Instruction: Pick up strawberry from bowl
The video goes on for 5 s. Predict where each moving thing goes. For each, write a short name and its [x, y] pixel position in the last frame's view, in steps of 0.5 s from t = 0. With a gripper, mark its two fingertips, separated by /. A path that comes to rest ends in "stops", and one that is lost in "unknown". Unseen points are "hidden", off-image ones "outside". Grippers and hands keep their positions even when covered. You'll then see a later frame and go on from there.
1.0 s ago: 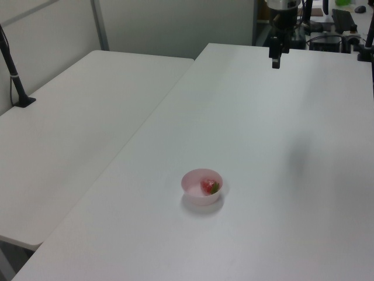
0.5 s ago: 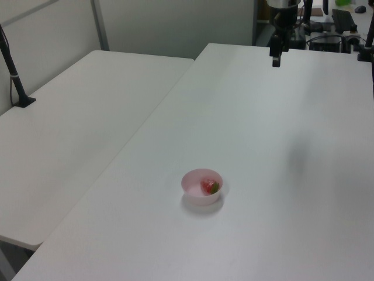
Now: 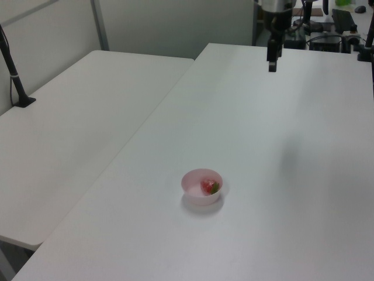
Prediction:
red strawberry: [210, 186] [210, 186] [210, 186] [210, 186] [210, 187] [210, 191] [210, 192] [211, 183] [212, 167] [232, 135] [251, 128]
pink bowl: [202, 187] [202, 187] [202, 187] [202, 187] [202, 188] [202, 191] [202, 193] stops
gripper: [277, 58]/[272, 72] [235, 112]/[233, 129] [212, 151]/[209, 168] [208, 168]/[204, 187] [205, 179]/[201, 198] [205, 187]/[204, 202] [204, 189]/[204, 199] [206, 186]/[205, 195] [205, 170]/[204, 177] [229, 133]/[229, 139] [247, 127]/[247, 133]

